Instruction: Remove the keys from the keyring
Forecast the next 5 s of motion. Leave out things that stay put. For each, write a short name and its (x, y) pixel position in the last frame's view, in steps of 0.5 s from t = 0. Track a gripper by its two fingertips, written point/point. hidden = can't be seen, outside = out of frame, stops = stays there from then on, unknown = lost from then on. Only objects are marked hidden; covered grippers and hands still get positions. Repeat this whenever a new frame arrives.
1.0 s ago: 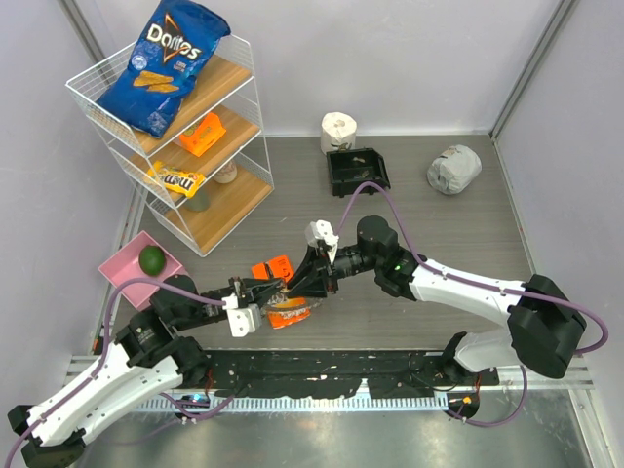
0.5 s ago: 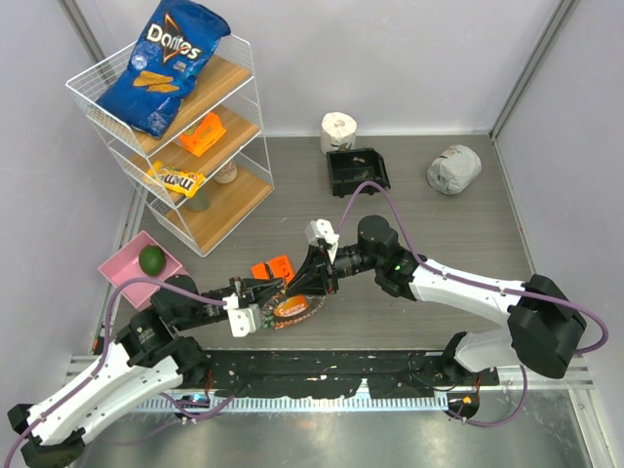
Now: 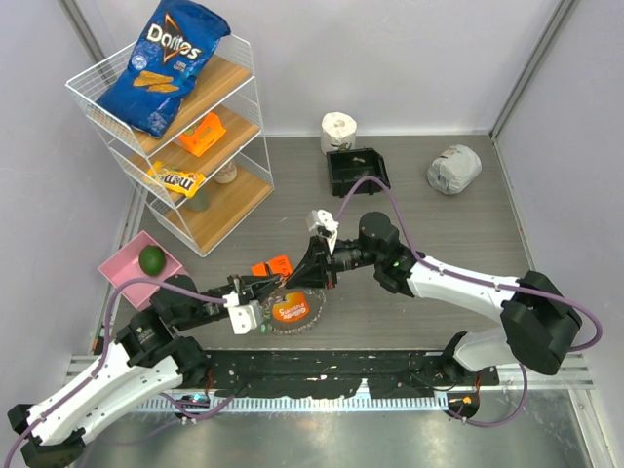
large metal keyring disc: (295, 309) (301, 296) (295, 302) (297, 308) (301, 318) (294, 302) (290, 308) (293, 314) (293, 306) (295, 284) (292, 275)
robot's left gripper: (282, 279)/(282, 280) (281, 275)/(281, 275) (286, 285)/(286, 285) (288, 292)/(288, 293) (284, 290)/(284, 290) (280, 280)/(280, 280) (280, 278)/(280, 279) (282, 283)/(282, 283) (282, 282)/(282, 282) (279, 274)/(279, 274) (283, 275)/(283, 275)
robot's right gripper: (286, 282)/(286, 281) (293, 264)/(292, 256) (299, 275)/(296, 259) (287, 286)/(286, 276) (285, 284)/(284, 275) (284, 286)/(284, 277) (284, 290)/(282, 281) (284, 289)/(282, 282) (284, 287)/(284, 286) (290, 263)/(290, 263) (297, 247)/(298, 247)

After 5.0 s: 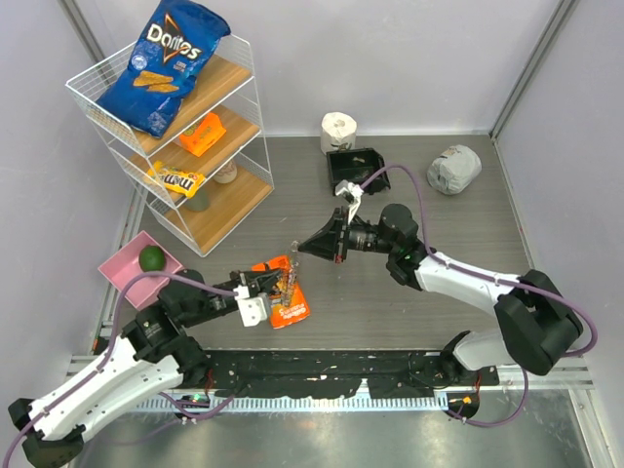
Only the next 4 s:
large metal keyring disc: (292, 274) (333, 234) (377, 228) (380, 230) (375, 229) (358, 234) (343, 234) (337, 230) (337, 230)
key with red tag: (279, 279) hidden hidden hidden (339, 174) stops
robot's left gripper: (283, 274)/(283, 275) (287, 264)/(287, 264) (326, 203)/(326, 203) (342, 135)/(352, 142) (326, 145)/(346, 158) (299, 202)/(318, 225) (272, 240)/(292, 264) (248, 249)/(278, 262) (232, 256)/(262, 255)
robot's right gripper: (300, 245)/(300, 245) (341, 222)/(342, 222) (391, 215)/(391, 215) (399, 215)/(399, 215) (396, 215)/(397, 215) (371, 222)/(372, 222) (343, 218)/(369, 212) (393, 196)/(425, 206) (422, 210)/(451, 225)

